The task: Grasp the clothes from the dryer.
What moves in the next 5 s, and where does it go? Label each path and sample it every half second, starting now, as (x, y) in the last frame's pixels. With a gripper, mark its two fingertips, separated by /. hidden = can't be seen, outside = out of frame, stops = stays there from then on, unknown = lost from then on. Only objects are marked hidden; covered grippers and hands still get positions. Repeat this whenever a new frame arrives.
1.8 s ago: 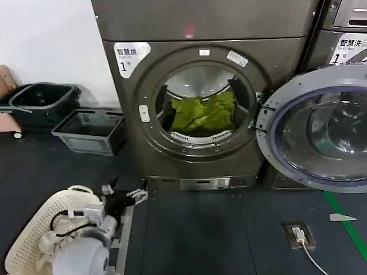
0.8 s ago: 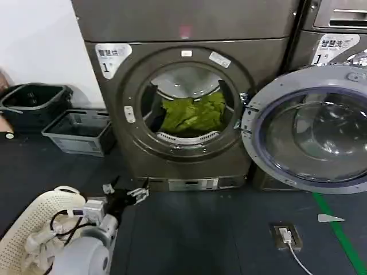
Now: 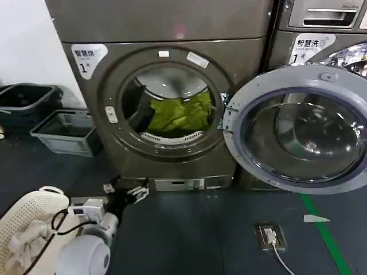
green garment: (181, 115) (171, 116) (165, 117) (159, 117) (160, 120) (160, 125) (158, 130) (156, 136) (155, 143) (153, 149) (151, 158)
robot's left gripper: (128, 179)/(150, 180) (128, 181)/(150, 183) (129, 181)/(151, 183) (128, 180)/(150, 182) (128, 180)/(150, 182) (129, 182)/(150, 184) (128, 183)/(150, 186) stops

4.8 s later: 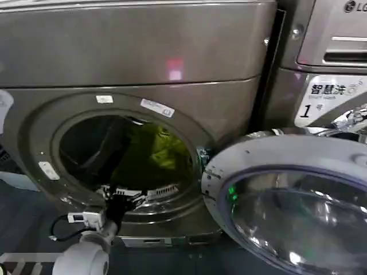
green garment: (152, 154) (149, 164) (148, 175) stops
robot's left gripper: (127, 186)/(149, 188) (126, 184)/(148, 186) (128, 176)/(149, 178) (135, 160)/(153, 160) (145, 151)/(161, 152) (151, 138)/(166, 145) (161, 144)/(164, 160) (157, 152)/(154, 168) (159, 163)/(157, 179) (162, 174)/(160, 189) (162, 186)/(162, 186)

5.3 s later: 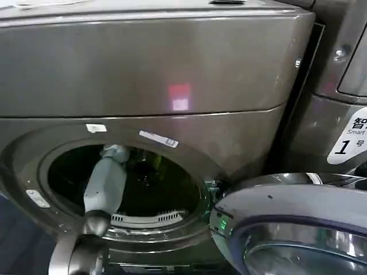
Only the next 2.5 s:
green garment: (151, 175) (150, 175) (149, 176) (149, 171) (150, 167) (149, 166)
robot's left gripper: (163, 187)/(163, 187) (164, 188)/(164, 188) (168, 176)/(168, 176) (169, 137)/(169, 137) (156, 117)/(156, 117) (151, 116)/(151, 116)

